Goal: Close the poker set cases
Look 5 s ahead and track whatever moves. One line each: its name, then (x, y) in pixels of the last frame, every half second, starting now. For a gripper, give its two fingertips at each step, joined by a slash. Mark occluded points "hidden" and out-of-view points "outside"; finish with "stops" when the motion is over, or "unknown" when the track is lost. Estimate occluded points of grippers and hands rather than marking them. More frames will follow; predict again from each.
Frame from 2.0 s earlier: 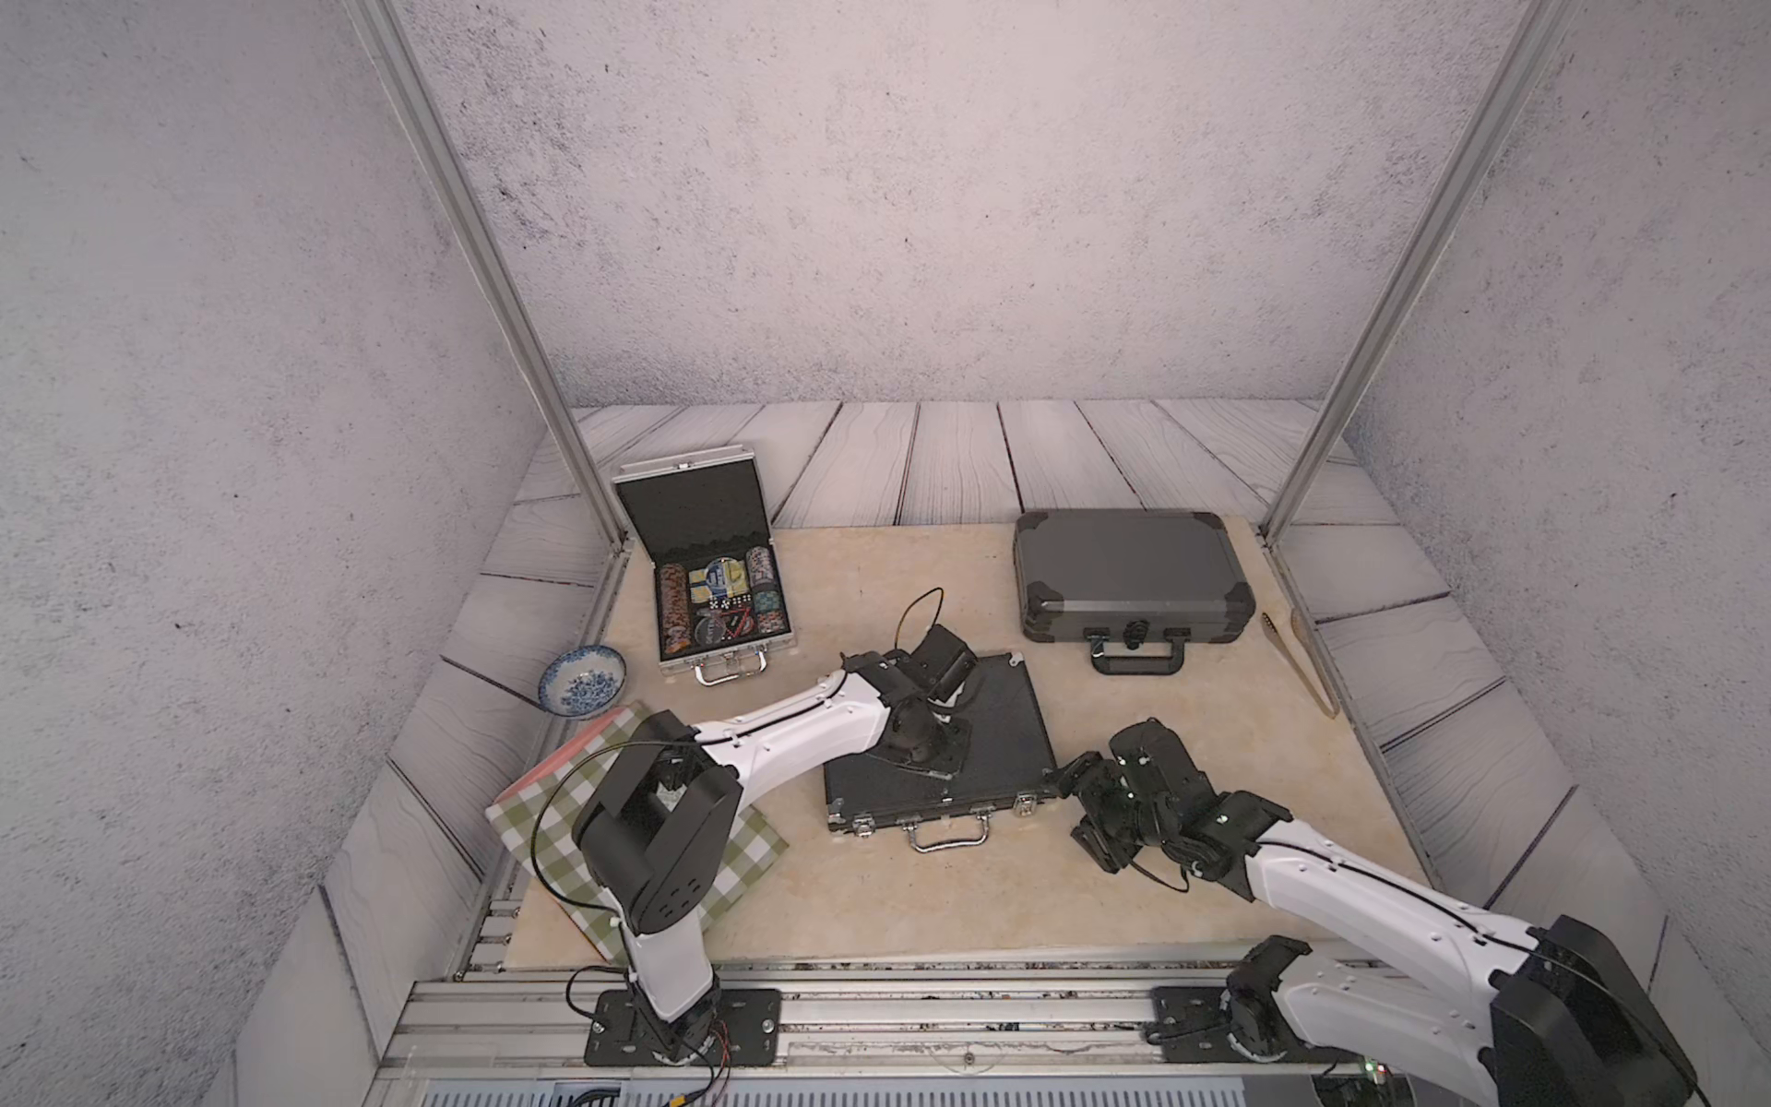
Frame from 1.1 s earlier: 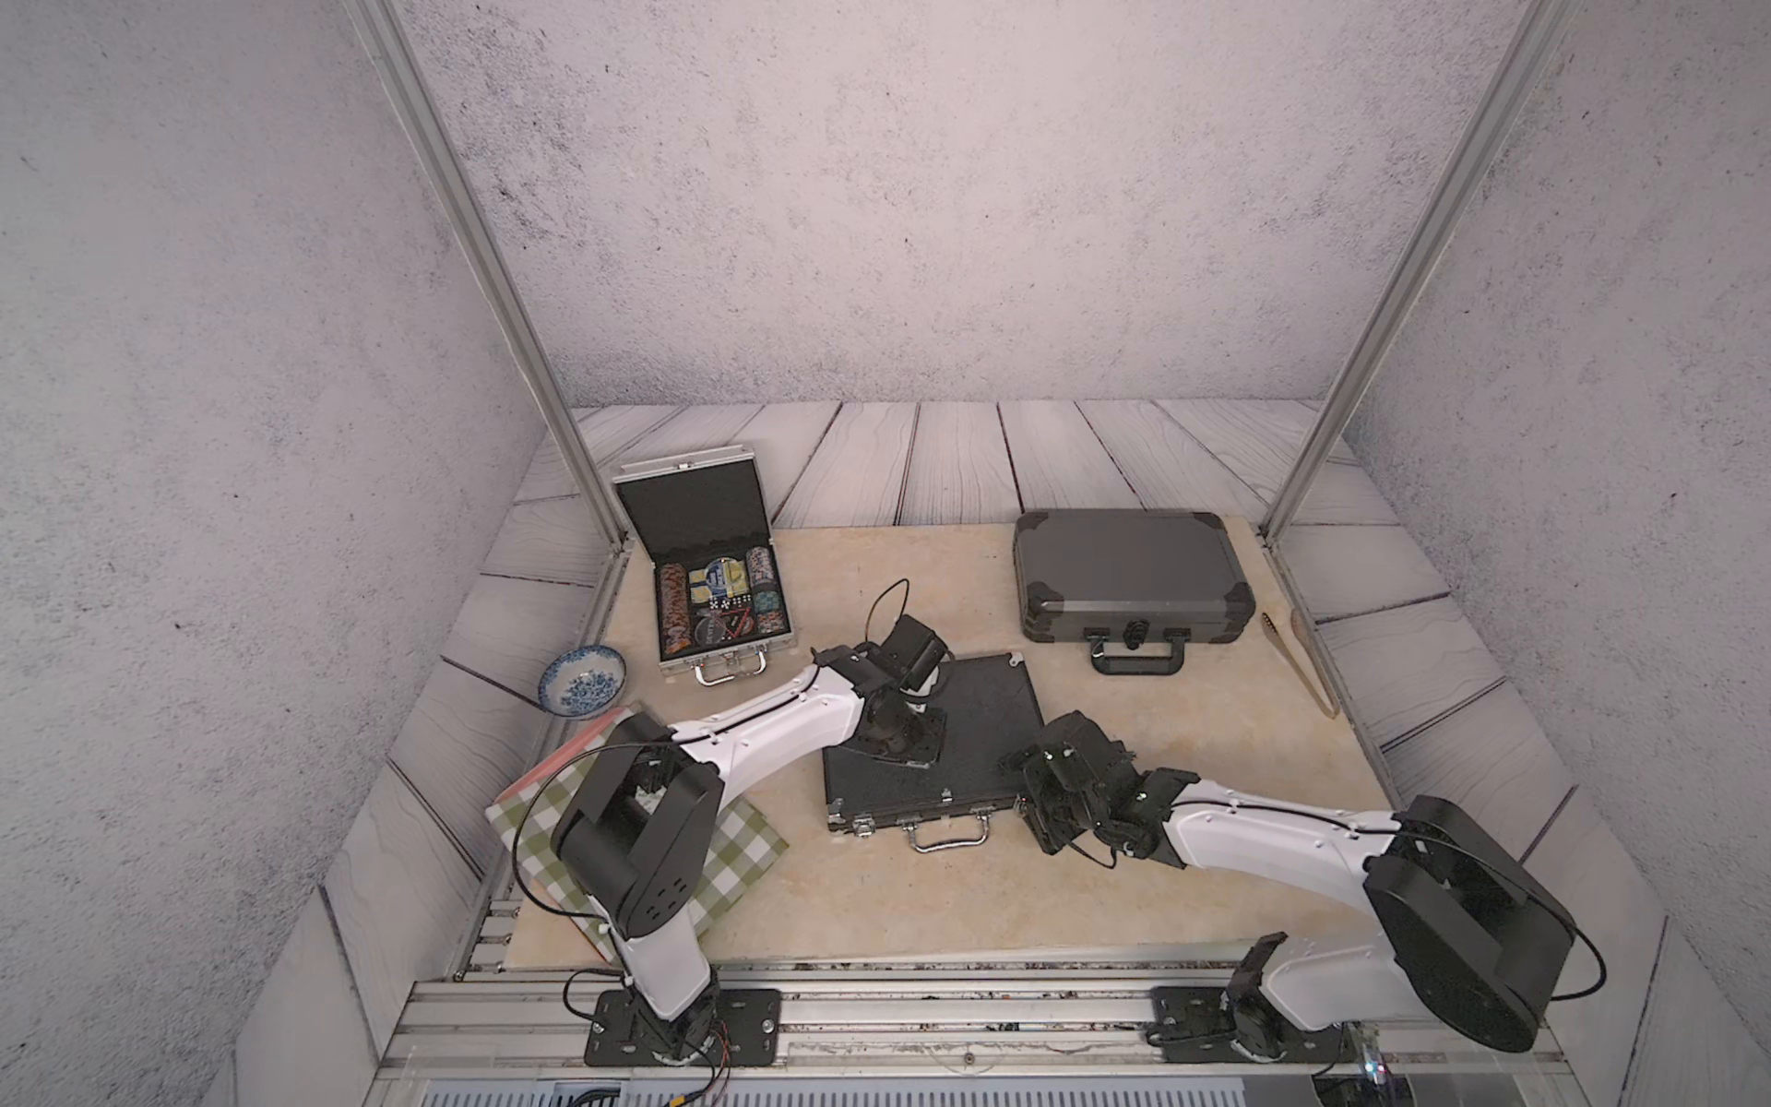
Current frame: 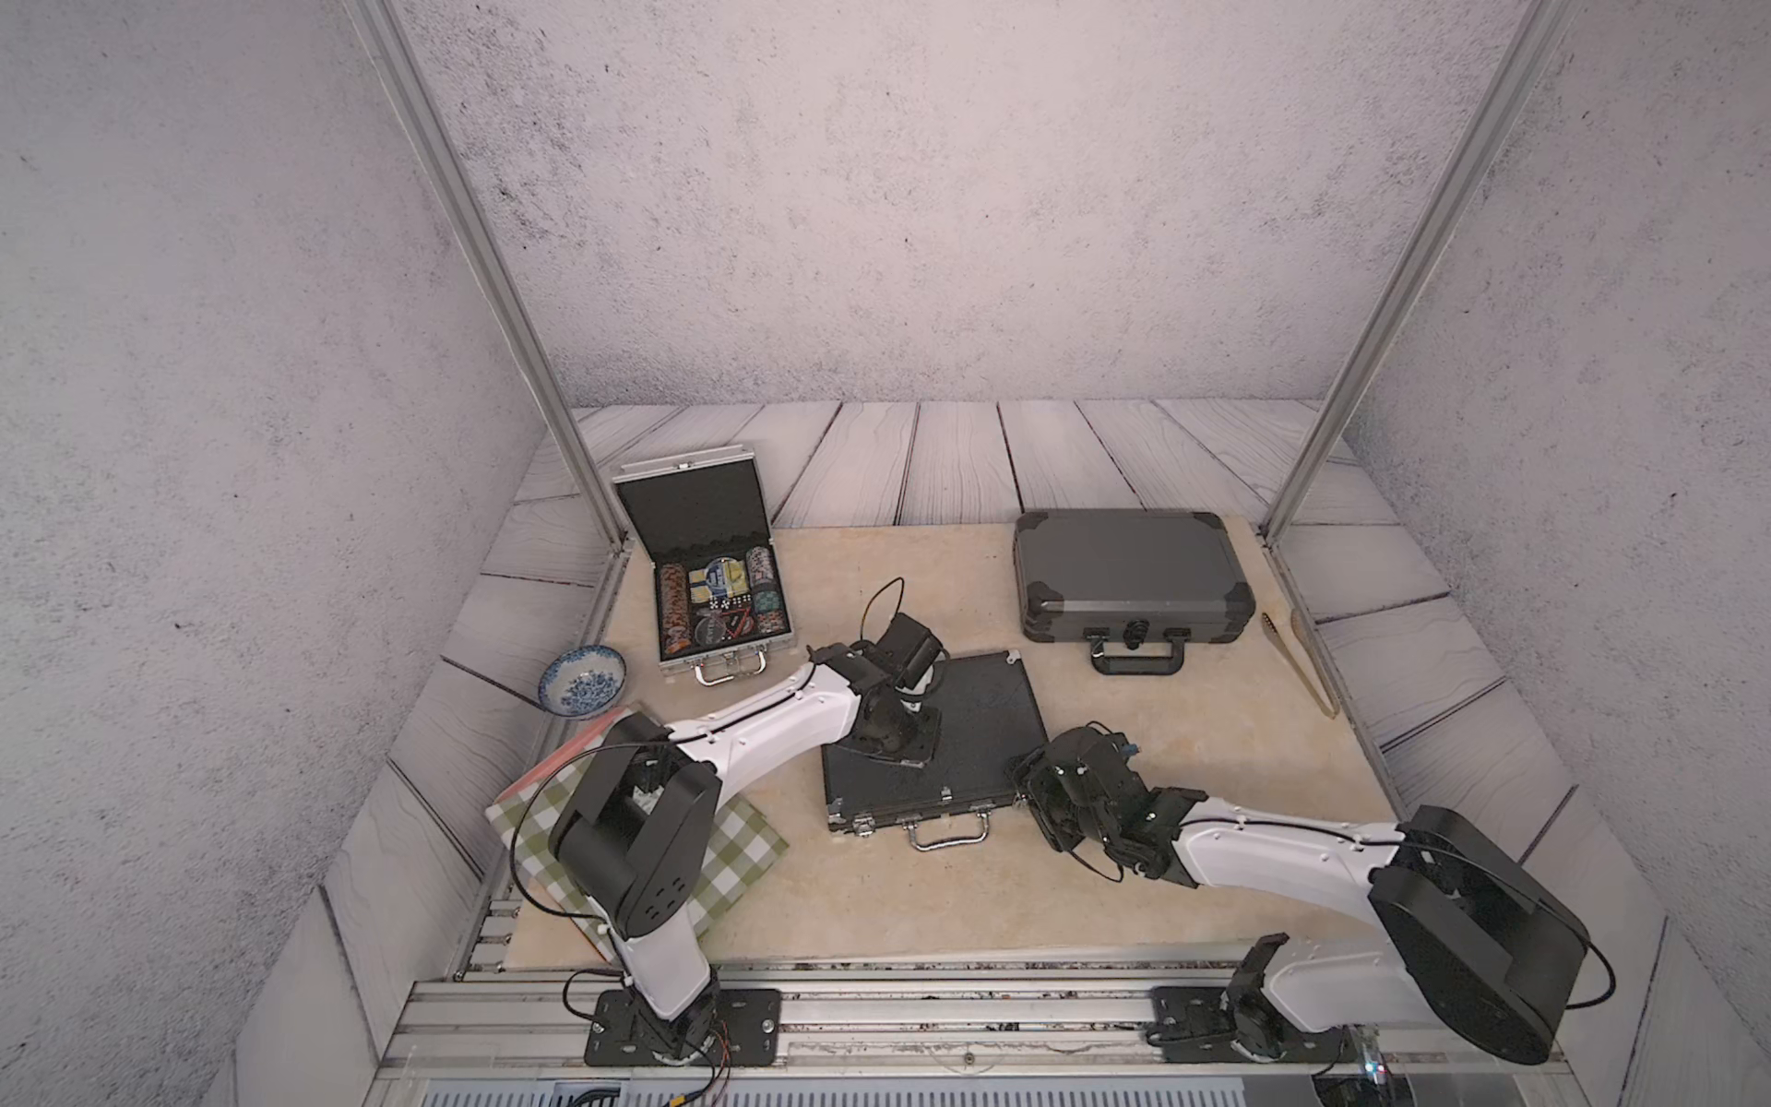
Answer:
robot's left gripper: (910, 754)/(928, 756) (899, 755)/(920, 758) (843, 746)/(869, 748) (847, 827)/(850, 827) (870, 835)/(871, 835) (848, 858)/(860, 858) (824, 823)/(860, 830) (829, 849)/(886, 823) (850, 859)/(890, 794) (862, 856)/(891, 785) (864, 841)/(890, 771)
robot's right gripper: (1011, 765)/(1034, 805) (1007, 757)/(1041, 798) (986, 760)/(1031, 768) (970, 743)/(995, 742) stops

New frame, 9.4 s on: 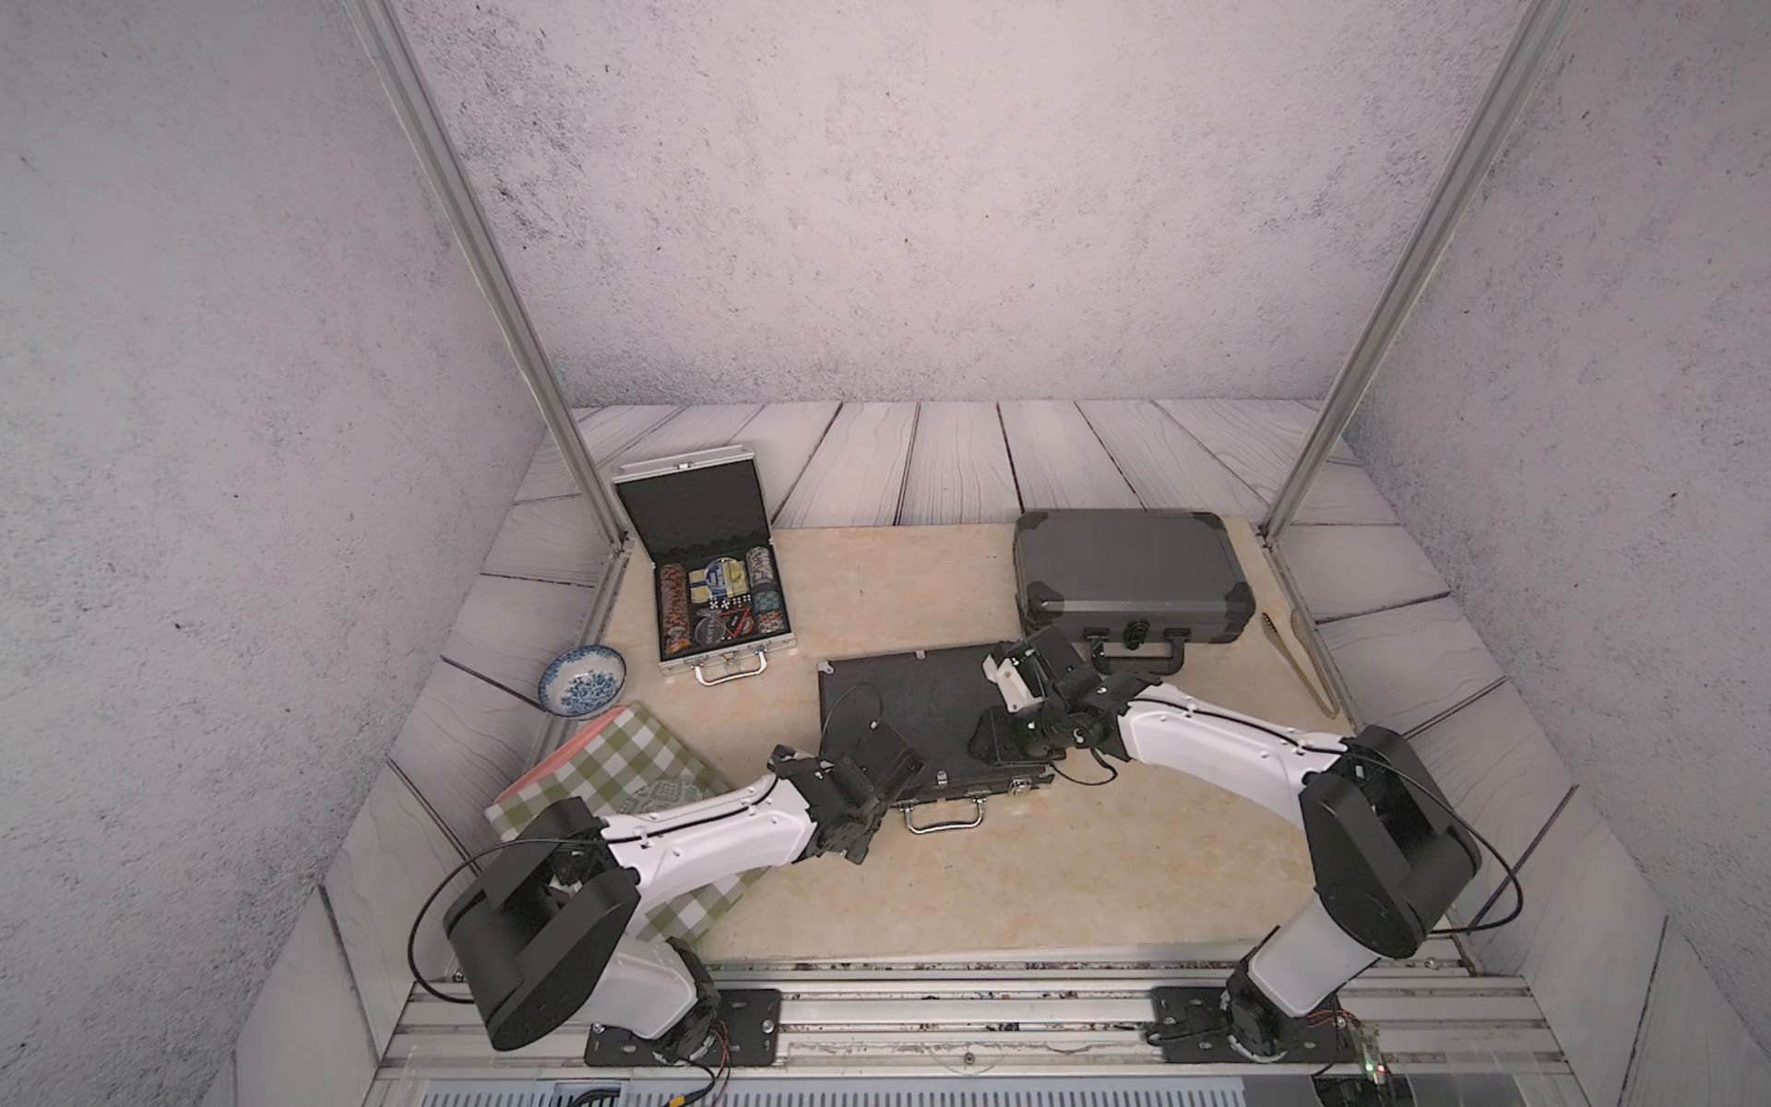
robot's left gripper: (854, 825)/(883, 766) (851, 819)/(879, 760) (840, 813)/(871, 759) (865, 829)/(893, 766) (863, 819)/(885, 757) (860, 813)/(882, 753) (866, 804)/(882, 745) (855, 817)/(876, 757) (842, 799)/(866, 744) stops

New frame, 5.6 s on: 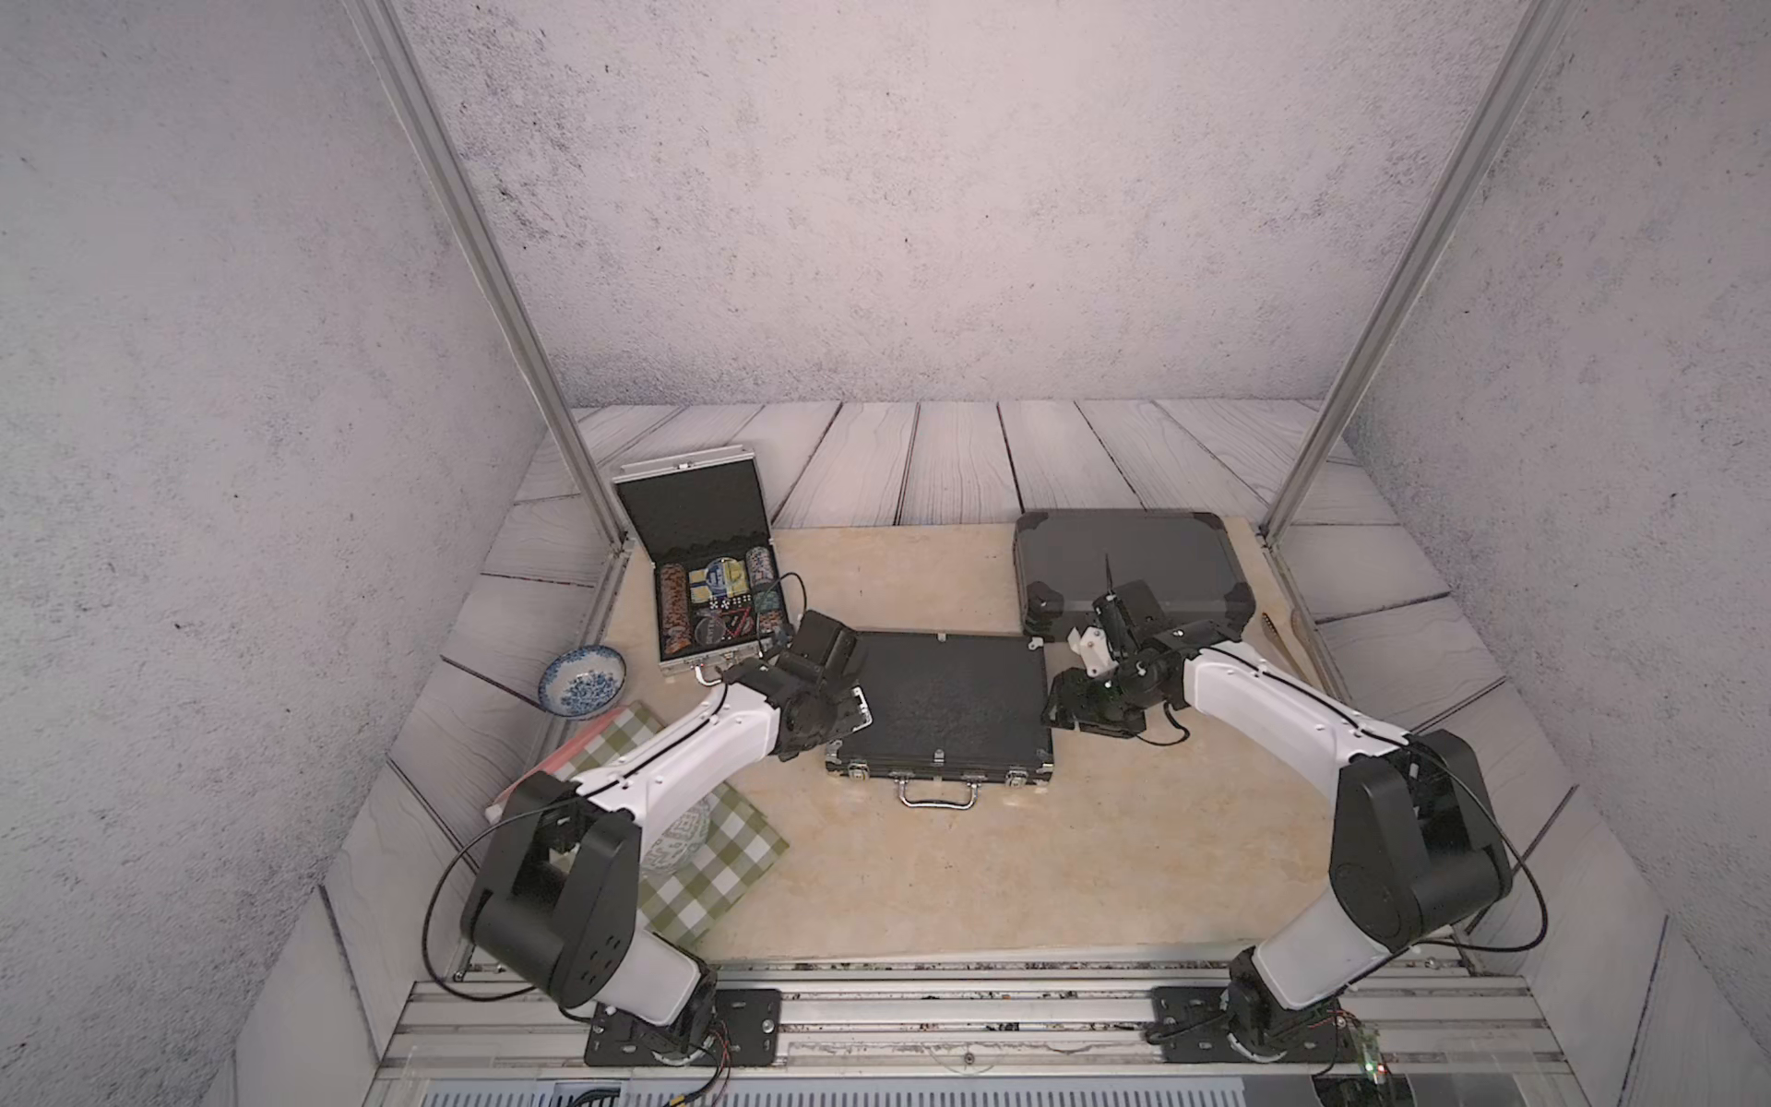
black poker case with silver handle: (944, 708) (944, 708) (936, 705) (928, 701) (927, 700) (927, 700) (927, 700) (927, 698) (927, 678) (924, 644) (922, 615)
robot's left gripper: (804, 732)/(854, 711) (819, 726)/(862, 715) (828, 729)/(861, 720) (820, 727)/(852, 718) (788, 715)/(833, 708) (862, 785)/(913, 769) (900, 795)/(935, 747) (921, 771)/(940, 719) (926, 747)/(936, 700) (919, 701)/(930, 659) (917, 671)/(928, 631)
robot's right gripper: (1041, 719)/(1076, 725) (1018, 716)/(1047, 724) (1010, 703)/(1033, 710) (998, 693)/(1022, 701) (1003, 677)/(1033, 688) (1027, 672)/(1059, 681) (1039, 703)/(1072, 712) (1048, 718)/(1081, 727) (1059, 717)/(1093, 725) stops

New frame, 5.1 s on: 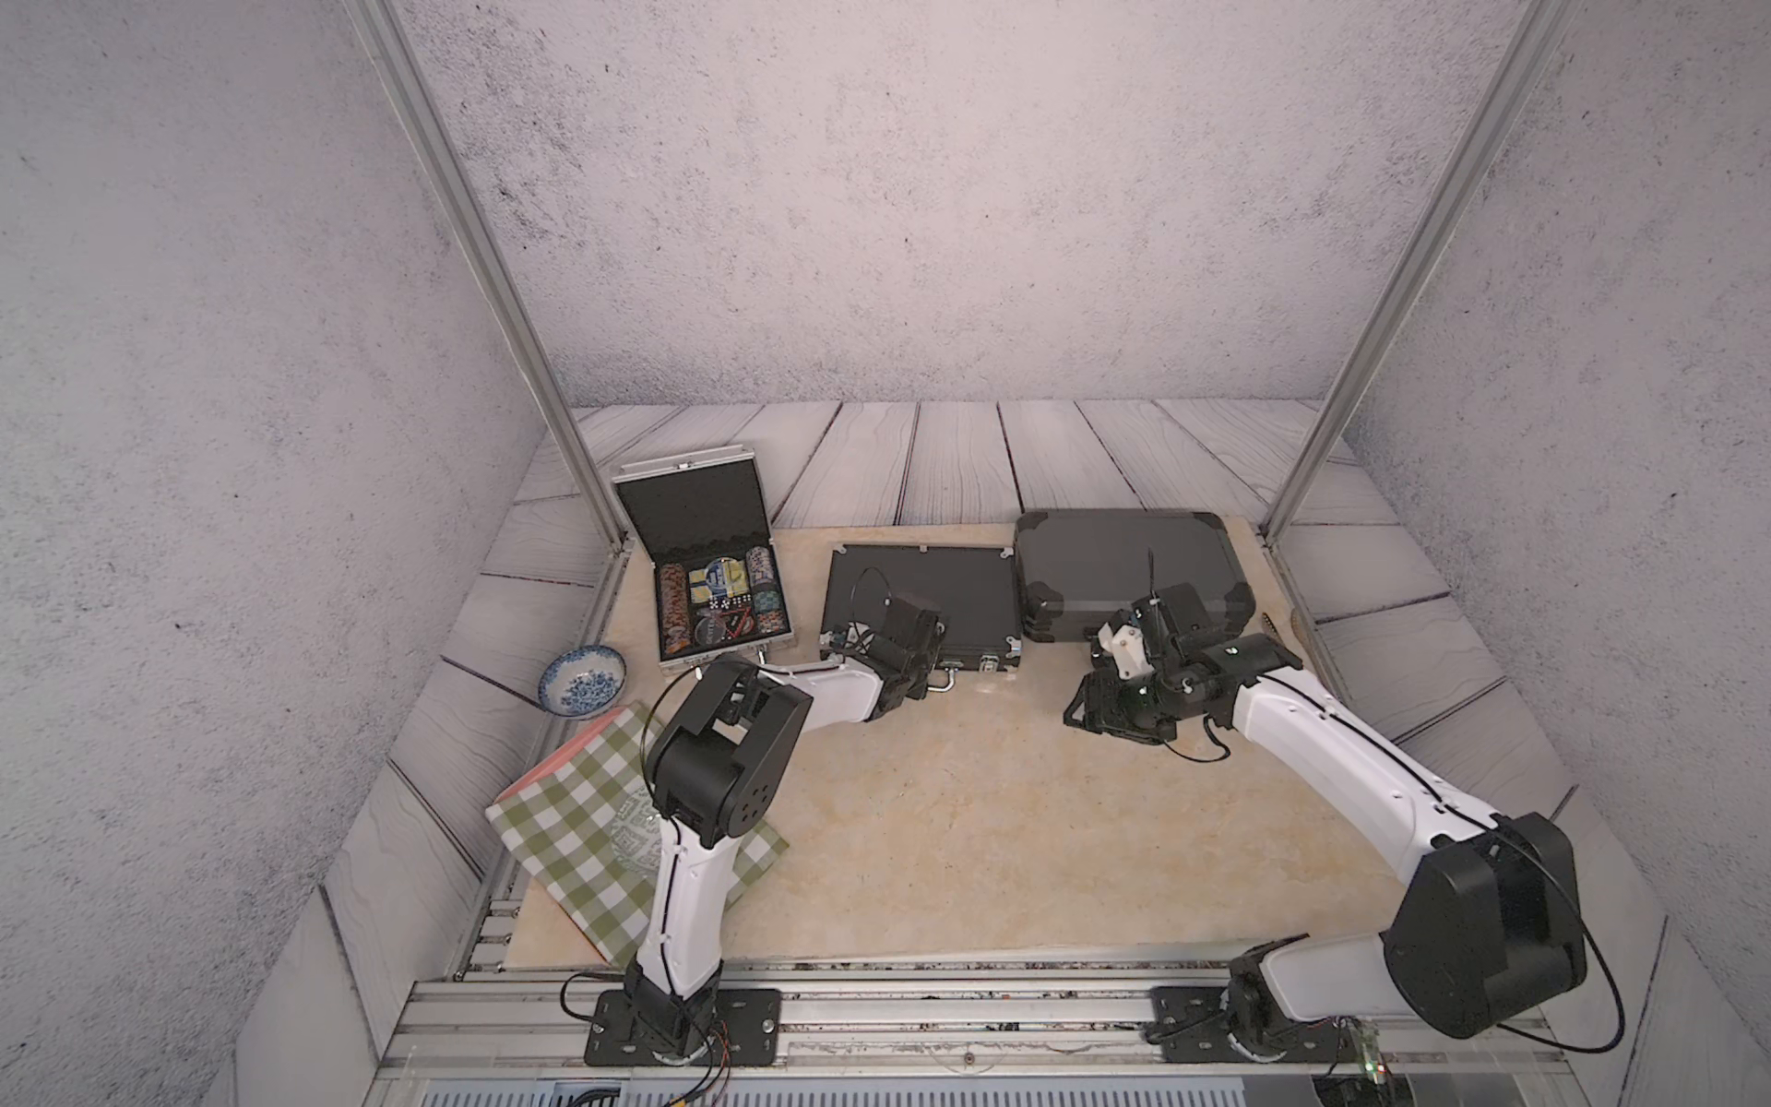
robot's left gripper: (917, 666)/(928, 626) (924, 646)/(933, 608) (924, 639)/(934, 599) (894, 637)/(918, 596) (787, 648)/(815, 643) (745, 665)/(771, 664) (752, 666)/(775, 664) (758, 664)/(774, 663) (768, 664)/(779, 661) (786, 667)/(796, 661) (796, 680)/(804, 672)

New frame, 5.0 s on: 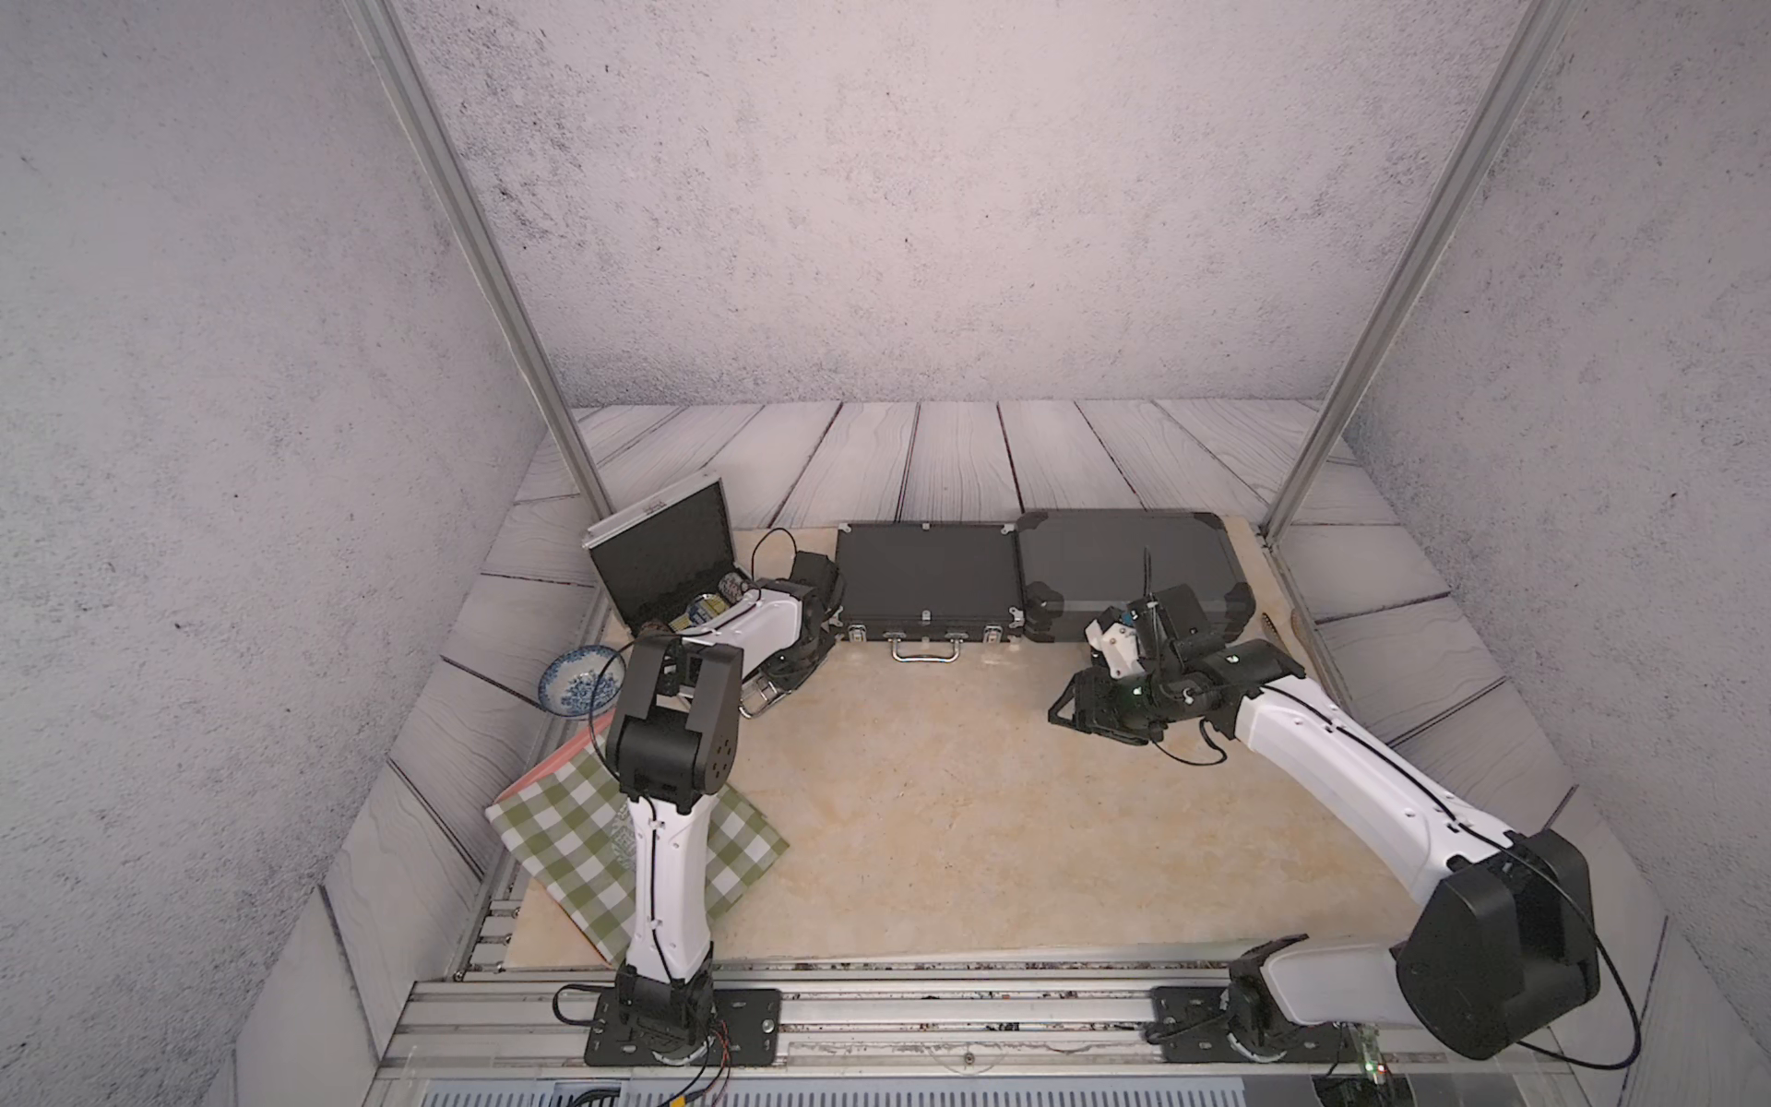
small silver poker case with chips: (703, 595) (713, 620) (753, 654) (800, 685) (851, 714) (879, 729) (880, 731) (880, 731) (880, 731) (885, 721) (891, 717)
robot's left gripper: (796, 679)/(803, 671) (812, 693)/(819, 685) (858, 735)/(866, 726) (904, 773)/(912, 764) (971, 798)/(983, 791) (975, 801)/(1007, 794) (827, 761)/(867, 751) (751, 765)/(791, 756) (755, 714)/(783, 710) (768, 680)/(778, 680) (808, 660)/(817, 660)
robot's right gripper: (1051, 714)/(1080, 722) (1055, 712)/(1084, 719) (1062, 715)/(1092, 723) (1075, 716)/(1106, 724) (1119, 690)/(1154, 701) (1134, 684)/(1169, 696) (1126, 681)/(1159, 694) (1110, 679)/(1142, 691) (1101, 684)/(1132, 695) stops

